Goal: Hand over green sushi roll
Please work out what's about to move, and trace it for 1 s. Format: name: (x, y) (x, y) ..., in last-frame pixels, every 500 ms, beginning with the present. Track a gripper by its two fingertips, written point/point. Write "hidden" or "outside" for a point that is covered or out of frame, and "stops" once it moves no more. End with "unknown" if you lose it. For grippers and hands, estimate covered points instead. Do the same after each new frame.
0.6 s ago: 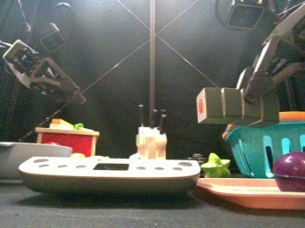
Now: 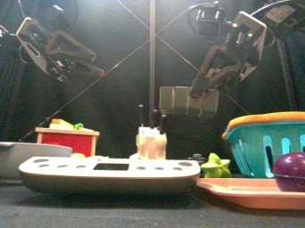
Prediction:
green sushi roll: (189, 101) (158, 87) (152, 87)
left gripper: (94, 57)/(103, 73) (118, 61)/(131, 83) (139, 72)/(137, 90)
right gripper: (194, 96)/(193, 97) (164, 82)/(166, 87) (158, 83)/(160, 88)

